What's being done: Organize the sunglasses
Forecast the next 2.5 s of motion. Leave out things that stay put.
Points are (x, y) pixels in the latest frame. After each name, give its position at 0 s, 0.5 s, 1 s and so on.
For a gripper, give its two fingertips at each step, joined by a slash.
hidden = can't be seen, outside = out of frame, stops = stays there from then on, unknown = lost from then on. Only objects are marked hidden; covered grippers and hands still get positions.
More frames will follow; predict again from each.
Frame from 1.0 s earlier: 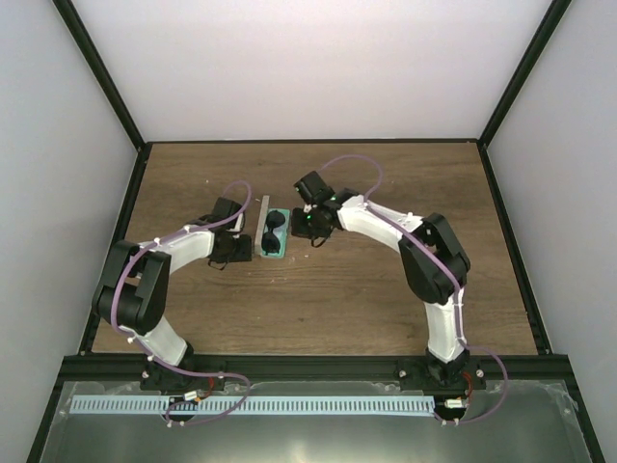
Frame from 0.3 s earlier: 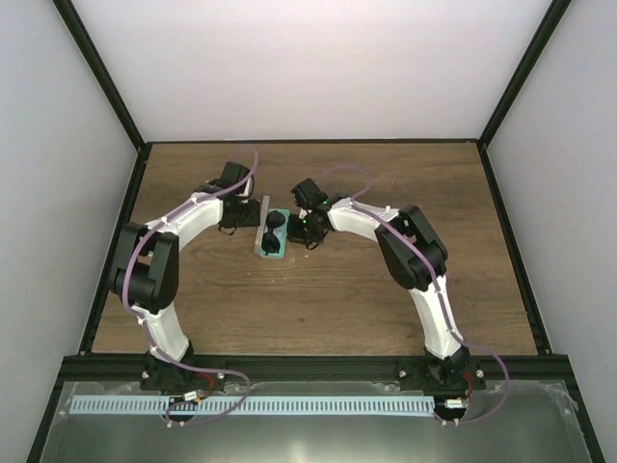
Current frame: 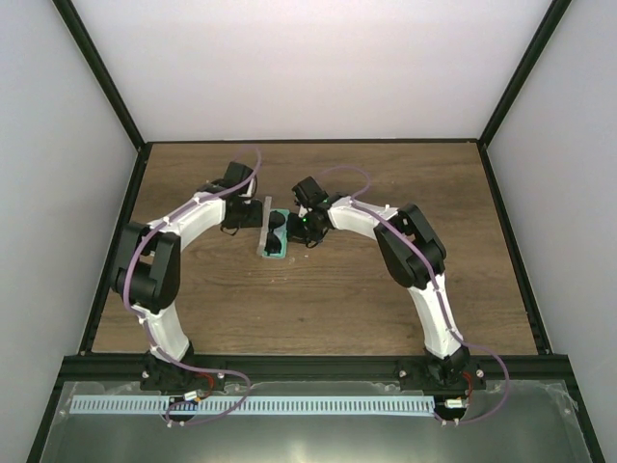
grey glasses case with teal lining: (274, 232) (274, 232) (274, 232) (274, 232) (278, 232) (326, 233)
robot's left gripper: (244, 221)/(260, 220) (263, 228)/(280, 229) (253, 213)/(271, 213) (206, 230)/(238, 223) (203, 239)/(236, 232) (204, 240)/(236, 233)
robot's right gripper: (288, 240)/(289, 240) (286, 240)/(287, 240) (289, 227)/(304, 230) (260, 220)/(293, 222) (268, 230)/(292, 231) (310, 234)/(335, 234)

